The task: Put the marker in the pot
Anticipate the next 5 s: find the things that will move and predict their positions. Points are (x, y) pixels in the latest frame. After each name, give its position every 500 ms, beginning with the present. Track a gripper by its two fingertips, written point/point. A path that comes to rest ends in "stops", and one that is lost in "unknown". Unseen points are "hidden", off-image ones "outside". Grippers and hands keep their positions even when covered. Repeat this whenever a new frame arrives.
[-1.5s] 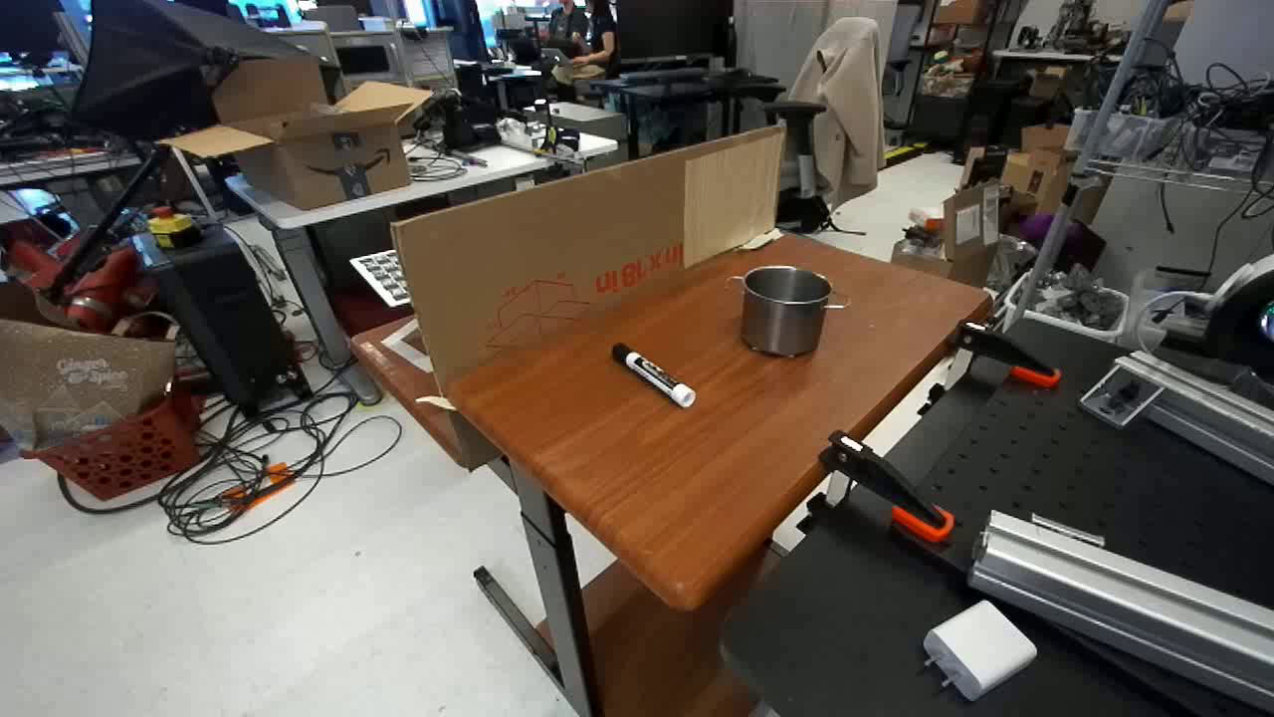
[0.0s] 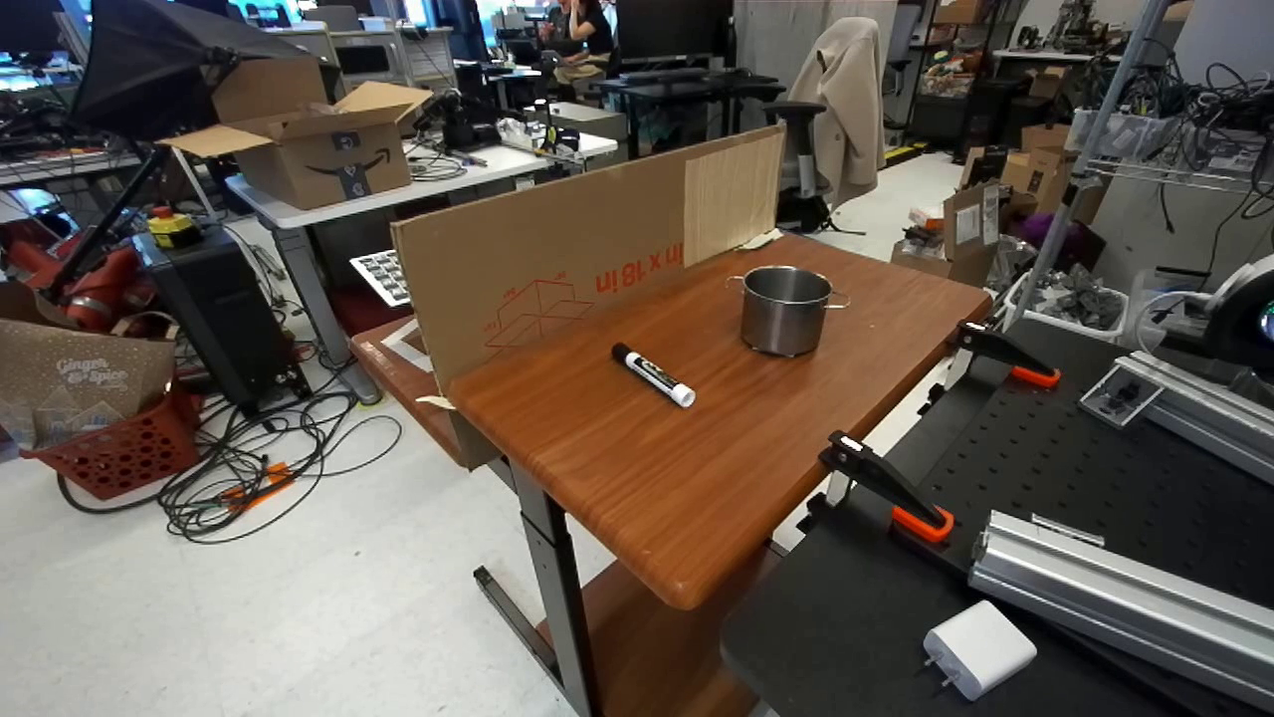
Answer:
black and white marker: (653, 374) (653, 374) (653, 374) (653, 374) (653, 374) (653, 374) (653, 374) (671, 334) (691, 288) (726, 237) (766, 205)
gripper: outside (869, 103)/(782, 101) (788, 200)/(709, 205) (727, 269)/(650, 283) (692, 306)/(616, 324) (685, 333)/(611, 355) (666, 352)/(621, 366) (649, 350)/(634, 354) (658, 294)/(643, 297) (722, 214)/(707, 216) (765, 178)/(750, 180)

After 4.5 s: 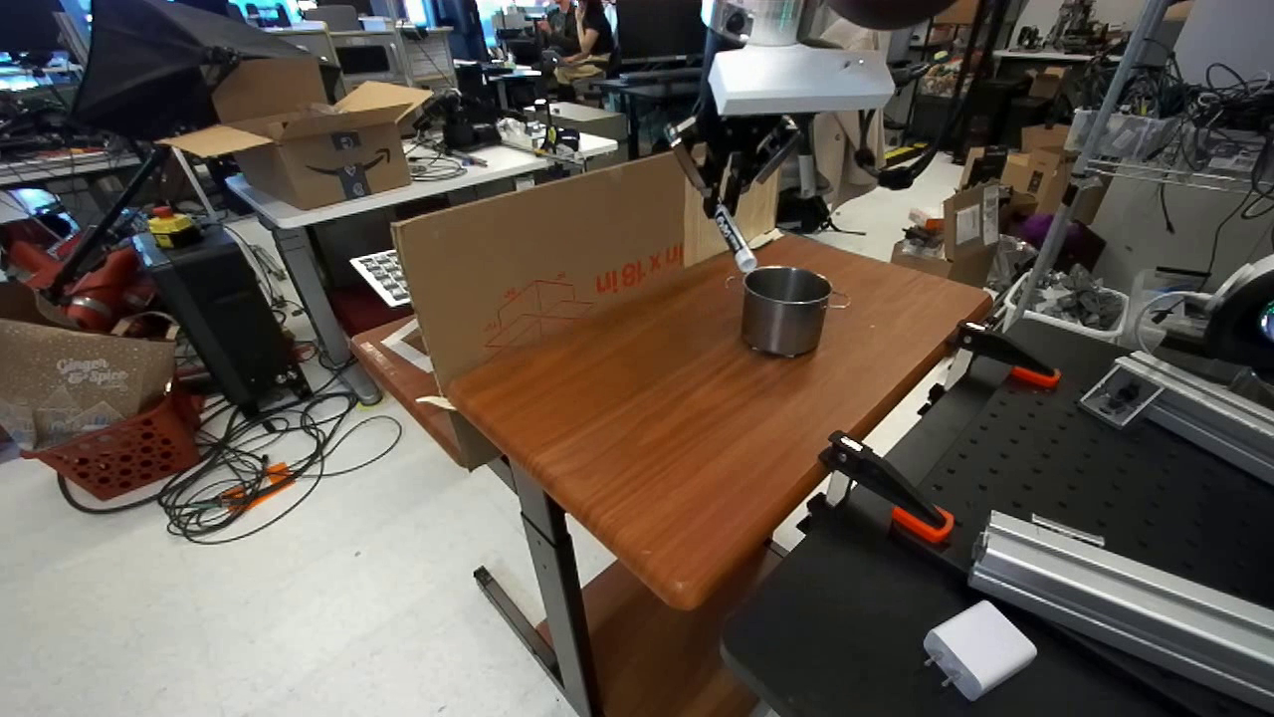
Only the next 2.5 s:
black and white marker: (731, 233) (766, 207) (767, 242) (784, 279) (784, 287) (784, 291)
gripper: (726, 210)/(711, 212) (765, 179)/(750, 181) (765, 212)/(749, 214) (782, 244)/(767, 246) (797, 251)/(759, 256) (812, 234)/(736, 242)

